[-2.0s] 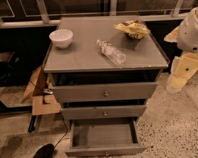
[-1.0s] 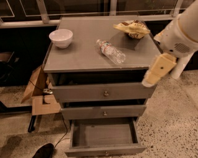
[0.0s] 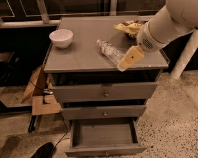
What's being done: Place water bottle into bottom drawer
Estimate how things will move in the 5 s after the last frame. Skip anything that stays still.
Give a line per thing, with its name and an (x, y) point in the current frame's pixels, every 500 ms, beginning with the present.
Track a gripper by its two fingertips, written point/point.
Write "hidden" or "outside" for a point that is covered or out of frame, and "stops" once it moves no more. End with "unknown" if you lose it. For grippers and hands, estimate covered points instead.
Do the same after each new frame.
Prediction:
robot gripper with yellow fingers: (120, 69)/(138, 35) (121, 69)/(138, 36) (118, 71)/(137, 39) (112, 72)/(132, 43) (105, 71)/(124, 45) (101, 68)/(120, 44) (99, 64)/(118, 43) (98, 64)/(117, 44) (98, 64)/(117, 45) (99, 63)/(115, 47) (103, 61)/(114, 51)

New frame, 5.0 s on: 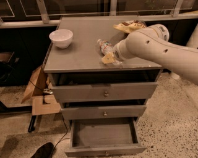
clear plastic water bottle: (110, 52) (110, 52) (113, 50) (115, 48) (116, 48) (117, 49) (127, 48) (137, 44) (137, 44) (147, 53) (149, 66)
robot gripper with yellow fingers: (103, 61)/(114, 51) (105, 60)/(114, 50) (108, 58)/(118, 48) (112, 57)/(121, 47) (114, 57)/(123, 46) (116, 58)/(125, 46) (131, 59)/(136, 47) (143, 55)/(147, 40) (144, 55)/(149, 38) (156, 66)/(157, 48) (158, 77)/(158, 60)

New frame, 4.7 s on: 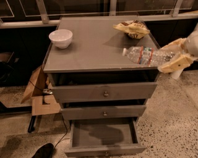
clear plastic water bottle: (150, 57) (148, 70) (147, 84) (142, 93) (134, 107) (130, 115) (126, 120) (121, 124) (118, 128) (116, 131) (113, 133)
robot gripper with yellow fingers: (159, 69)/(160, 51) (157, 81)/(157, 64) (155, 94)/(153, 77) (150, 102)/(148, 86) (141, 115)/(139, 100) (137, 122)/(134, 107) (133, 126)/(130, 113) (128, 130)/(125, 117) (124, 133)/(121, 121) (122, 136)/(119, 124) (119, 137)/(116, 126)

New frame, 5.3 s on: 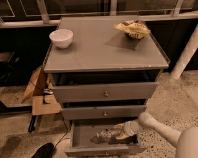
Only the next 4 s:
clear plastic water bottle: (110, 133) (109, 132) (109, 131) (107, 133) (106, 134) (106, 135) (105, 135) (105, 136) (104, 138)
robot gripper with yellow fingers: (116, 138)/(114, 127) (114, 137)/(113, 127) (114, 137)/(113, 127) (112, 138)/(112, 128) (111, 139)/(111, 129) (111, 140)/(110, 130) (110, 140)/(109, 130) (111, 142)/(110, 128) (112, 144)/(110, 125)

